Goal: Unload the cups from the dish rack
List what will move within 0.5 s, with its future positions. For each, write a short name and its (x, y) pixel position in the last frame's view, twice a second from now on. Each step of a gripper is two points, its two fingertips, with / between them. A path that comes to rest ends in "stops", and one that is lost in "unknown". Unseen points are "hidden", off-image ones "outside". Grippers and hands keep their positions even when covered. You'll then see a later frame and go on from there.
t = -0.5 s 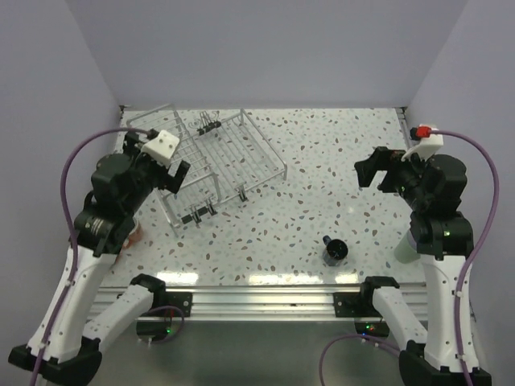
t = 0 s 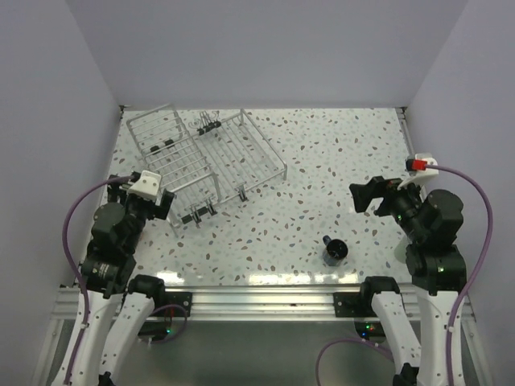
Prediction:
robot's right gripper: (352, 184)/(383, 180) (360, 186)/(392, 189)

